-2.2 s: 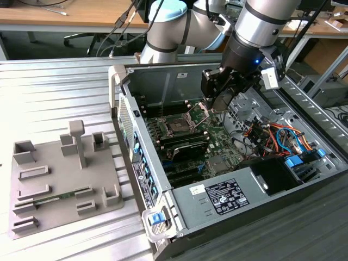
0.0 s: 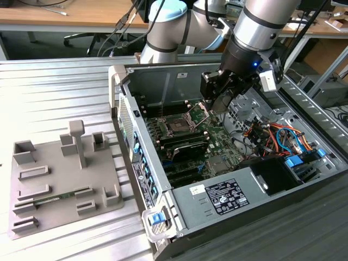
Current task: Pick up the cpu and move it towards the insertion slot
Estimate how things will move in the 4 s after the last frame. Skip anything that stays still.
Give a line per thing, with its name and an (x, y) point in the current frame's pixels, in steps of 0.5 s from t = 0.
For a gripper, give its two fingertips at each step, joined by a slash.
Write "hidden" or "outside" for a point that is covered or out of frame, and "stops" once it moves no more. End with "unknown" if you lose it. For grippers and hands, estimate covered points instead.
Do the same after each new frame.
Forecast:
grey CPU holder: (220, 104) (219, 103) (218, 103) (217, 102) (216, 101) (214, 100) (212, 97) (210, 94) (208, 92)
gripper: (224, 105)/(209, 108) (224, 106)/(209, 109) (224, 106)/(209, 109) (223, 106)/(208, 109) (221, 104)/(206, 106) (217, 99)/(203, 102) (215, 97)/(201, 99) (214, 95)/(199, 97) (212, 93)/(198, 95)

